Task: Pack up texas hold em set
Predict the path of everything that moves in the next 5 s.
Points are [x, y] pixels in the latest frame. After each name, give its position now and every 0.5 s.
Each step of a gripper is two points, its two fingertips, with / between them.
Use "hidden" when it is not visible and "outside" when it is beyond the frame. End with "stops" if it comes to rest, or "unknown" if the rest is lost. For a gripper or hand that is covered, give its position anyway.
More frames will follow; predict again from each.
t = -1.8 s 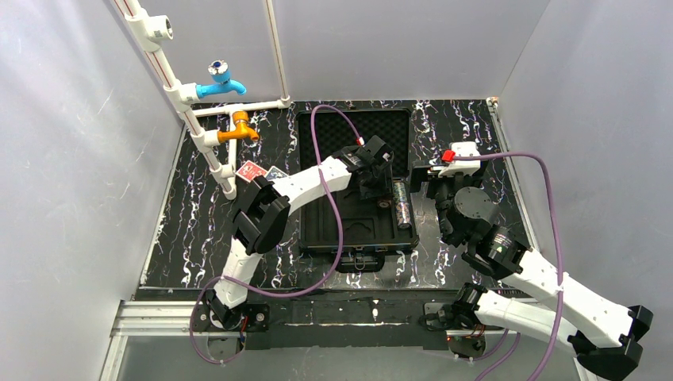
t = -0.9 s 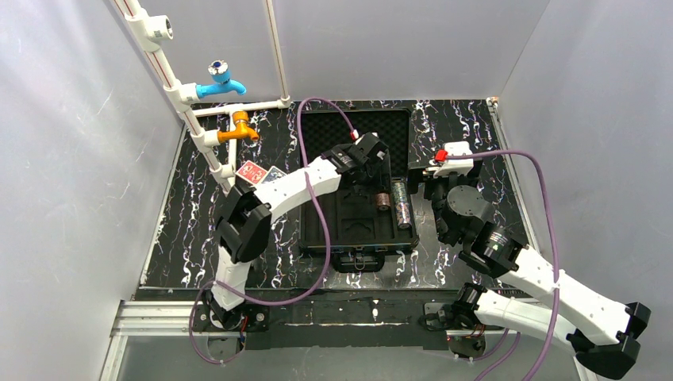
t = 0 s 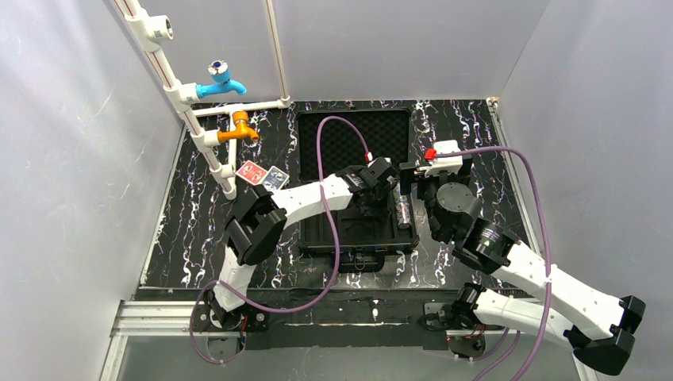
left gripper: [381, 213]/[386, 202] [381, 212]/[387, 201] [378, 209]/[383, 198] [351, 212]/[357, 200] [303, 230]/[312, 218] [273, 246]/[283, 233] [261, 255]/[271, 239] [258, 259]/[268, 243] [260, 255]/[270, 237] [257, 244]/[266, 223] [251, 251]/[259, 228]
right gripper: [402, 194]/[420, 197] [402, 194]/[420, 197] [402, 193]/[420, 197] [401, 193]/[419, 197] [397, 193]/[415, 197] [387, 180]/[406, 186] [383, 149]/[403, 159] [385, 128]/[405, 142] [385, 128]/[404, 142] [391, 127]/[410, 141] [396, 128]/[414, 143]

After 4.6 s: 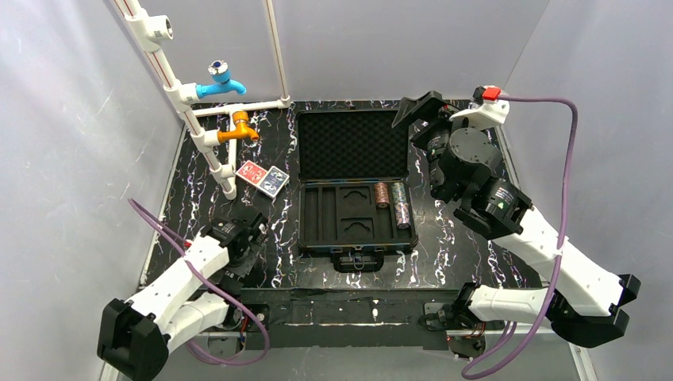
left gripper: [256, 243]/[264, 222] [249, 252]/[258, 229] [245, 263]/[256, 251] [242, 266]/[254, 257] [239, 269]/[251, 262] [238, 269]/[250, 264] [237, 266]/[251, 259] [236, 264]/[252, 255] [236, 264]/[252, 254] [231, 266]/[248, 258] [226, 268]/[243, 263]
right gripper: [393, 126]/[411, 141] [396, 128]/[414, 143] [403, 130]/[421, 145] [407, 131]/[424, 147] [410, 132]/[426, 149] [401, 142]/[418, 157] [385, 164]/[404, 173] [377, 184]/[395, 189] [377, 196]/[395, 198] stops

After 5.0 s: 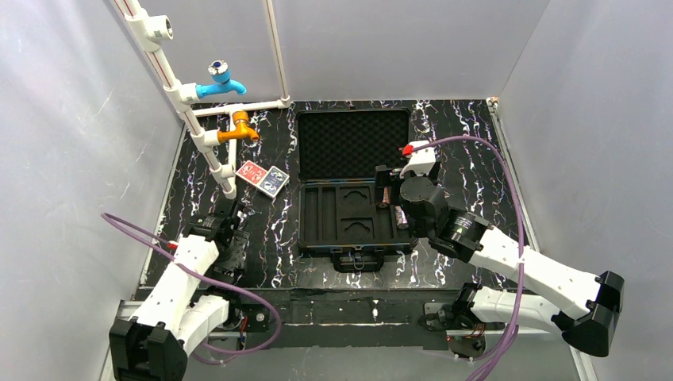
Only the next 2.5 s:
left gripper: [226, 268]/[243, 263] [221, 268]/[239, 265] [221, 273]/[240, 270] [225, 271]/[244, 266] [239, 270]/[257, 261] [253, 259]/[269, 250]

